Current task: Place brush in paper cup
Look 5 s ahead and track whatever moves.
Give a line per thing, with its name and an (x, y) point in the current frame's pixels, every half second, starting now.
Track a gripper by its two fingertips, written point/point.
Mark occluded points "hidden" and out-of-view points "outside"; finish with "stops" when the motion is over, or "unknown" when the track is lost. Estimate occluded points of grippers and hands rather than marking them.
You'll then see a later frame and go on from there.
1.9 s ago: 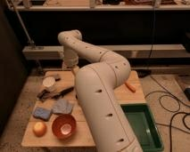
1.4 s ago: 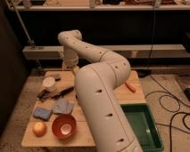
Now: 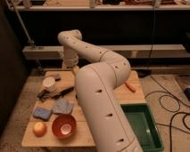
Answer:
robot's right gripper: (76, 79)/(63, 70) (76, 79)/(63, 70) (76, 80)/(63, 70) (76, 86)/(63, 75) (73, 89)/(61, 79) (73, 94)/(62, 84) (73, 95)/(62, 86) (70, 94)/(62, 88) (66, 91)/(65, 91) (65, 87)/(64, 87) (64, 82)/(63, 82)

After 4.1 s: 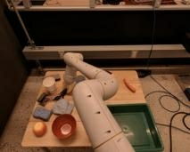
black-handled brush: (52, 96) (53, 94) (54, 92) (54, 90) (54, 89) (53, 88) (49, 85) (45, 84) (43, 82) (44, 80) (45, 79)
white paper cup: (50, 84) (50, 83) (51, 83) (51, 82) (51, 82) (51, 82) (50, 83) (53, 83) stops
robot's right gripper: (66, 91)/(65, 91) (64, 86)/(64, 85) (64, 82)/(63, 81) (63, 82)/(62, 81) (62, 83)/(61, 82) (59, 81)/(58, 81) (54, 79)/(53, 79) (50, 78)/(49, 77) (48, 75)/(47, 74) (49, 74)/(48, 73) (51, 74)/(50, 73)

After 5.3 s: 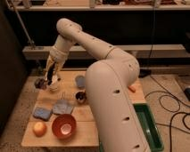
black-handled brush: (45, 78) (47, 75) (50, 73) (52, 73) (54, 73) (55, 72) (55, 72) (55, 73) (54, 73) stops
robot's right gripper: (51, 73)/(50, 72) (53, 69)/(52, 68) (55, 67)/(54, 66) (59, 66)/(58, 66) (61, 66)/(60, 65) (60, 66)/(59, 65) (60, 67)/(59, 66) (60, 67)/(59, 66) (59, 68)/(58, 67) (61, 71)/(56, 67) (64, 73)/(53, 65)

